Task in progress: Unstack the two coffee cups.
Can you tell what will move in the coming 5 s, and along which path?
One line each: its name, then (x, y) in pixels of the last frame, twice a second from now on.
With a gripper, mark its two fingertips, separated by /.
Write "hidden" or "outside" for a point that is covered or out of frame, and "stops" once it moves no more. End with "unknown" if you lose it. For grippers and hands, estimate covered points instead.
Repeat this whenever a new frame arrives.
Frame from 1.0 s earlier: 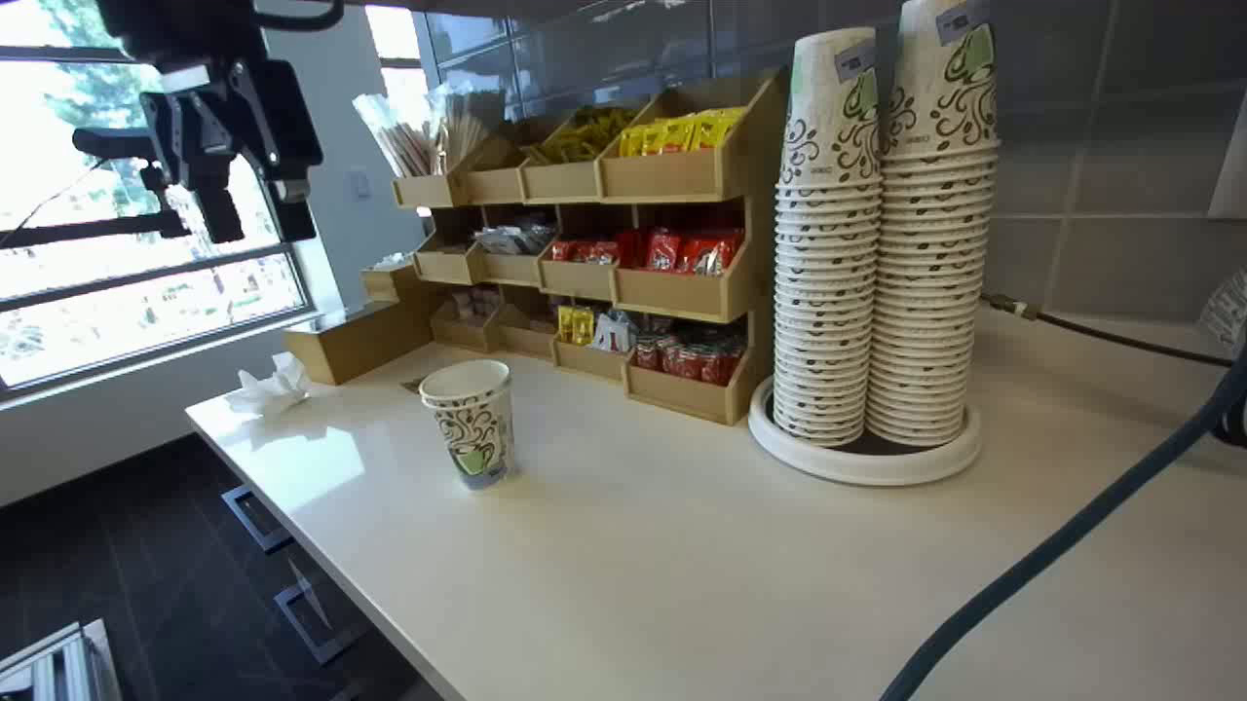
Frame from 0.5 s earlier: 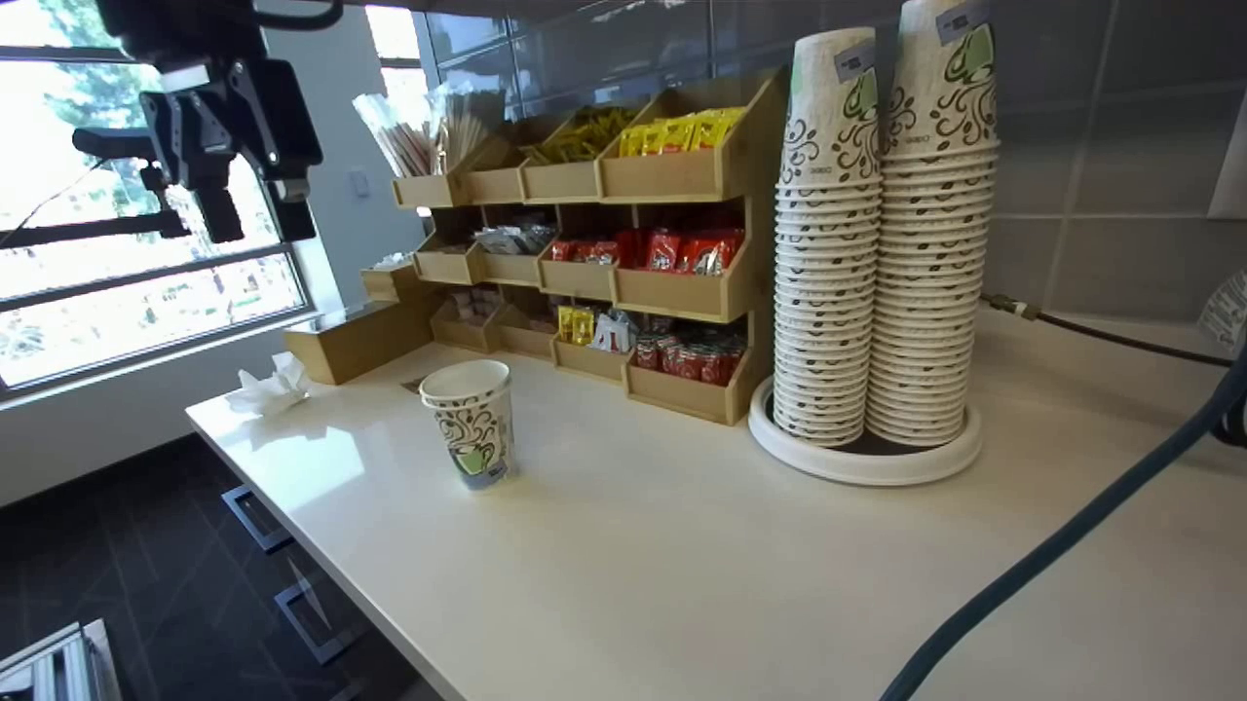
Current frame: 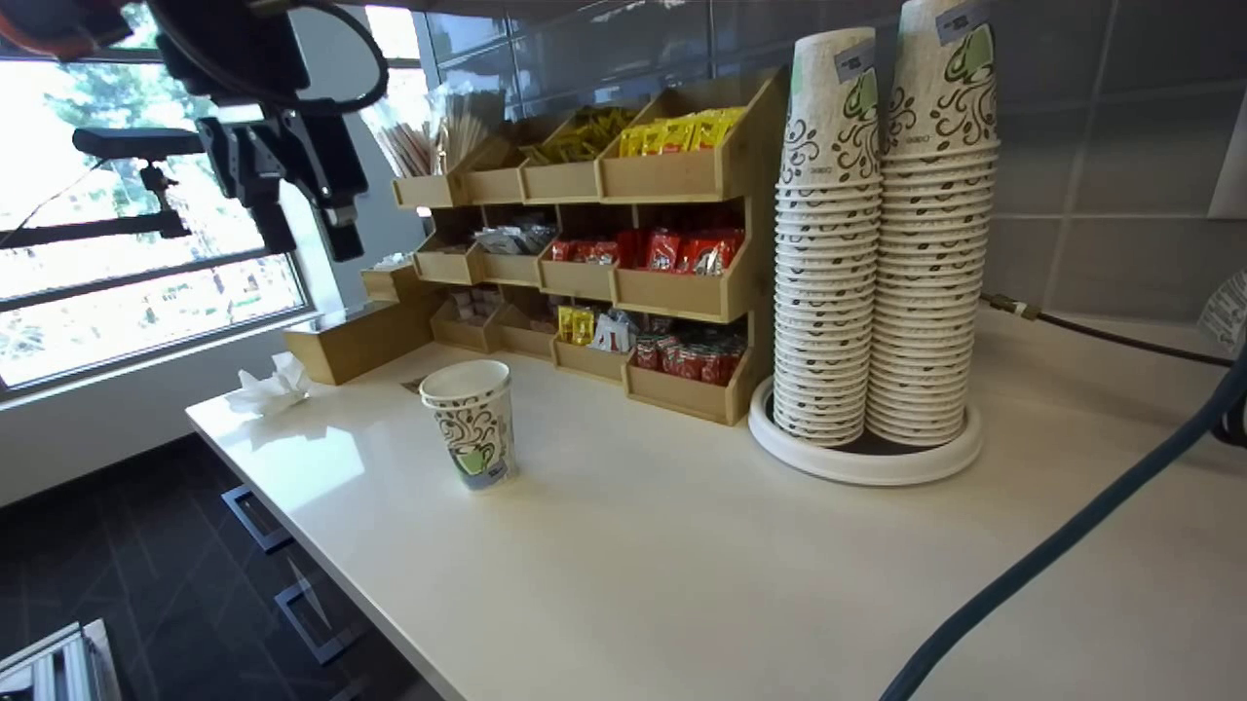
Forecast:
gripper: (349, 258)/(290, 253) (430, 294)/(372, 284) (462, 336)/(406, 321) (476, 373)/(422, 352) (492, 388)/(441, 364) (497, 393)/(451, 370) (495, 390)/(464, 375) (495, 391)/(468, 378) (494, 392)/(472, 381) (488, 390)/(481, 386) (488, 384)/(486, 384)

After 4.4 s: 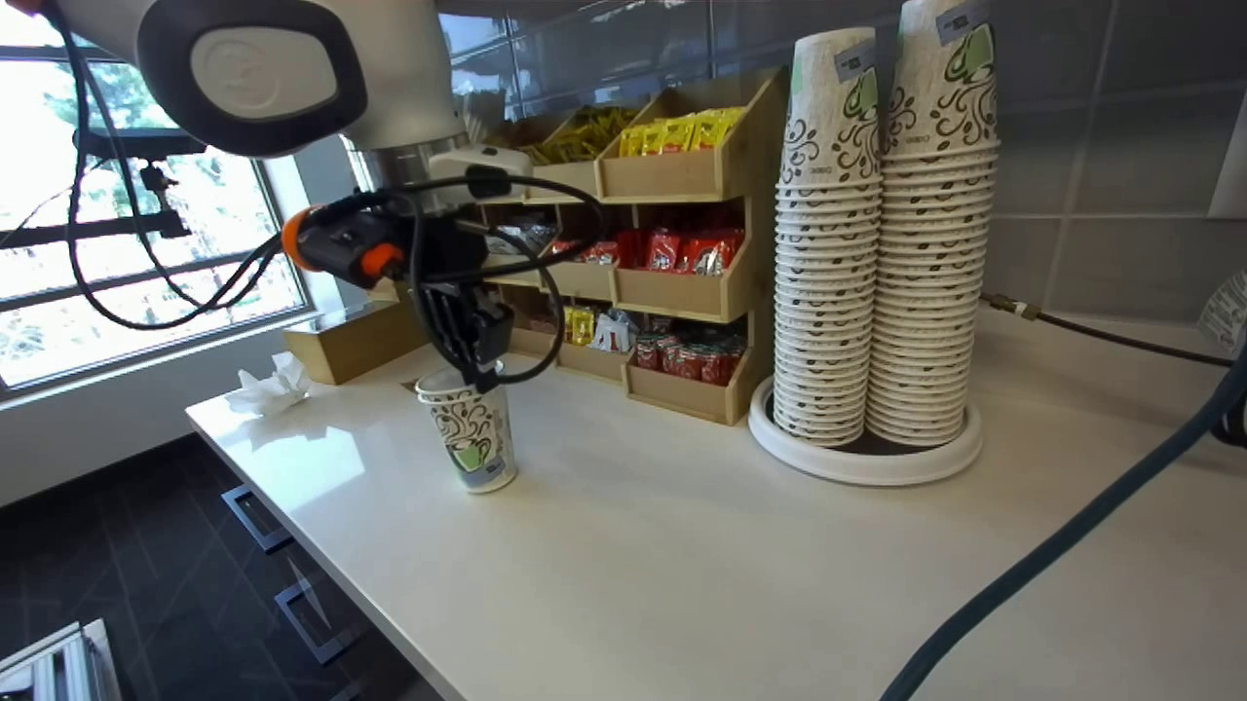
patterned paper coffee cup: (470, 421) (473, 399) (475, 377) (472, 346) (455, 296) (433, 267) (404, 298) (389, 332) (395, 353) (400, 372) (414, 393)
patterned paper coffee cup: (473, 434) (483, 429) (492, 424) stops
gripper: (490, 392)/(477, 385) (487, 387)/(485, 386) (492, 348)/(490, 347) (494, 322)/(492, 321) (475, 259)/(473, 259) (445, 216)/(443, 216) (410, 250)/(408, 250) (408, 307)/(406, 306) (414, 339)/(413, 338) (423, 345)/(421, 344) (431, 357)/(430, 356)

